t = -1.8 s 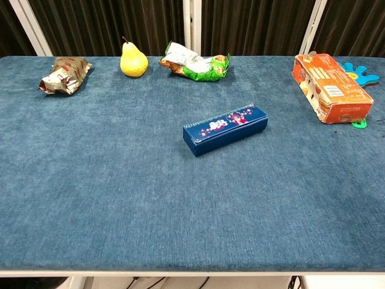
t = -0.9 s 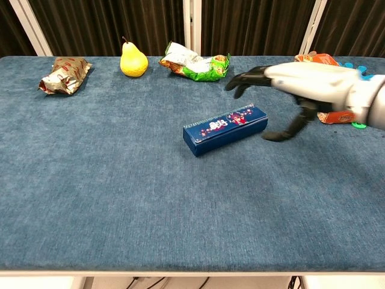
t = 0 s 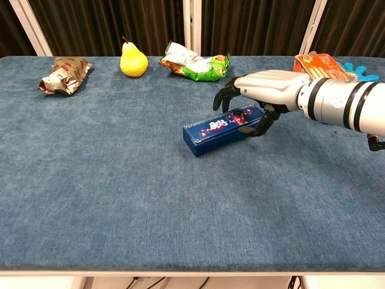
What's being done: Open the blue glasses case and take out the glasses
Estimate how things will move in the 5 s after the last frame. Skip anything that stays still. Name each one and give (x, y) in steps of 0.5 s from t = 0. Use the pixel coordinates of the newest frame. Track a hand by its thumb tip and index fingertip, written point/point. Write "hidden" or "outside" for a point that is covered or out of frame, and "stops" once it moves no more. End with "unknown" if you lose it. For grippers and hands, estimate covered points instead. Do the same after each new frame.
blue glasses case: (225, 129) (224, 129) (221, 128) (218, 126) (215, 125) (222, 129) (224, 151) (213, 172) (210, 170) (202, 159) (200, 148)
wire-frame glasses: hidden hidden hidden hidden (225, 129) (224, 134) (211, 151) (193, 163) (190, 159) (185, 145) (185, 132)
five-fingered robot hand: (239, 129)/(215, 109) (237, 125)/(217, 114) (229, 121)/(209, 110) (228, 110)/(204, 88) (235, 106)/(211, 81) (262, 133)/(245, 126) (239, 155)/(219, 144) (192, 158)/(173, 138) (184, 154)/(170, 133) (188, 133)/(184, 122) (197, 117)/(196, 109)

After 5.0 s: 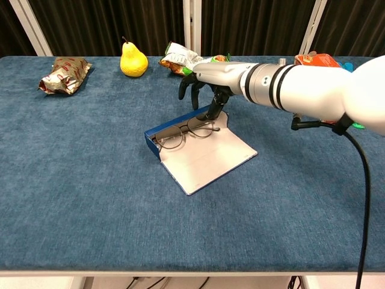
blue glasses case: (200, 148) (200, 148) (200, 148) (200, 148) (211, 137) (217, 124) (214, 122) stops
wire-frame glasses: (185, 132) (185, 132) (185, 132) (185, 132) (201, 125) (218, 126) (224, 132) (224, 132) (224, 132) (226, 133) (215, 138)
five-fingered robot hand: (197, 117)/(196, 109) (199, 122)/(188, 112) (196, 124)/(186, 115) (192, 124)/(183, 117) (203, 111)/(199, 104) (211, 98)/(210, 90) (208, 97)/(202, 76) (223, 116)/(210, 96) (230, 131)/(218, 122) (226, 130)/(223, 128) (216, 135)/(213, 133)

